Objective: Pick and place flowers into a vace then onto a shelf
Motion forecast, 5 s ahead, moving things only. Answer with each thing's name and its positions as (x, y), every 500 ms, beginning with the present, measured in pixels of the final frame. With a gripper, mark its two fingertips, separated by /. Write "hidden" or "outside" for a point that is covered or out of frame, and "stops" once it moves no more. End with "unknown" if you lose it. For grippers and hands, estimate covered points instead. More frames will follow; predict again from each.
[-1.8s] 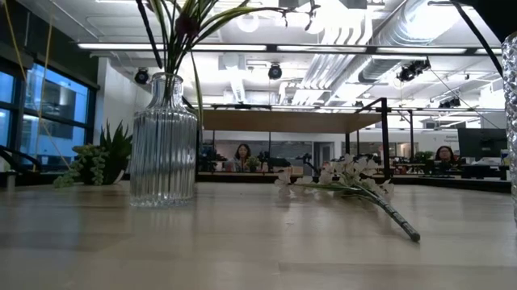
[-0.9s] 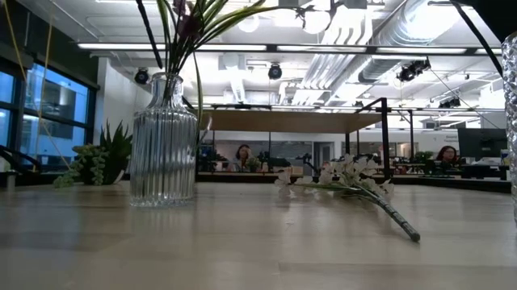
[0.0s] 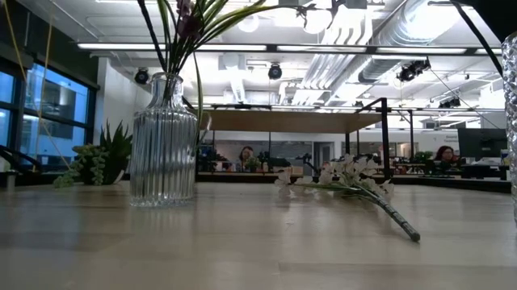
left gripper: outside outside outside outside outside outside outside (130, 16)/(141, 1) (138, 20)/(150, 5) (143, 16)/(150, 7) (144, 11)/(150, 3)

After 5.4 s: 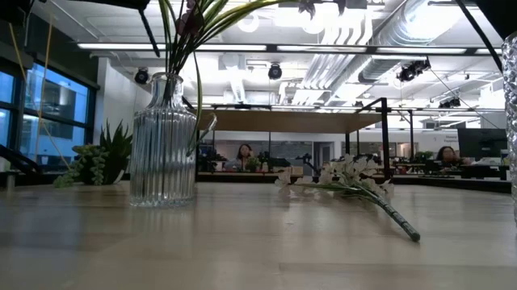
blue flower stem with long leaves: (141, 13) (140, 12) (136, 10) (136, 10) (136, 10) (144, 11) (144, 11) (145, 12) (146, 14) (148, 16) (153, 20)
left gripper: (144, 6)/(149, 0) (141, 5)/(146, 0) (132, 1)/(138, 0) (132, 2)/(139, 0) (132, 2)/(139, 0) (145, 5)/(151, 0) (146, 8)/(153, 1) (149, 14)/(155, 6) (151, 19)/(157, 11) (155, 29)/(161, 20) (161, 44)/(168, 35)

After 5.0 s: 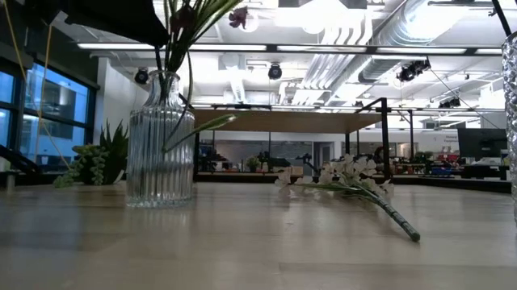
blue flower stem with long leaves: (153, 20) (150, 26) (150, 34) (151, 39) (152, 43) stops
left gripper: (162, 45)/(169, 36) (158, 50)/(165, 42) (151, 58)/(170, 38) outside outside outside outside outside outside outside outside

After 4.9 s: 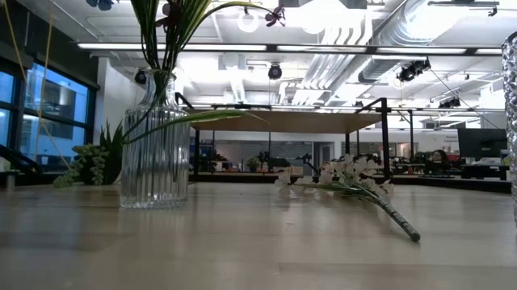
right gripper: outside (406, 27)/(422, 11) (398, 51)/(417, 40) (386, 68)/(408, 59) (380, 82)/(405, 75) (386, 103)/(412, 96) (378, 110)/(404, 105) (370, 131)/(398, 126) (361, 154)/(396, 151) (355, 179)/(395, 179) (354, 197)/(391, 199)

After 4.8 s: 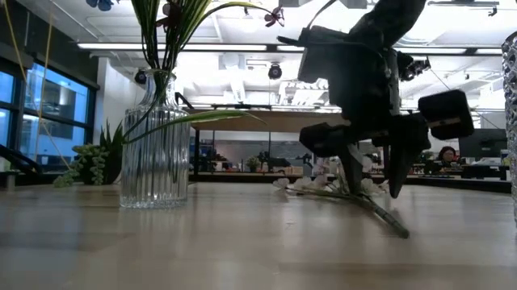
white blossom sprig: (346, 188) (343, 188) (344, 193) (382, 190) (389, 179) (386, 138) (386, 112) (389, 89) (396, 71) (405, 47) (414, 23)
right gripper: (355, 196)/(394, 197) (353, 199)/(387, 201) (359, 202)/(373, 204) (364, 202)/(371, 203) (369, 190)/(375, 191) (368, 140)/(374, 141) (373, 116)/(379, 116) (374, 96)/(380, 96) (376, 80)/(383, 80) (378, 53)/(384, 54) (380, 26)/(385, 27)

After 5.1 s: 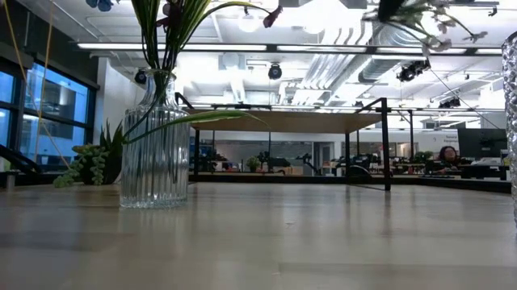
white blossom sprig: (416, 19) (417, 4) hidden hidden hidden hidden hidden hidden hidden hidden hidden

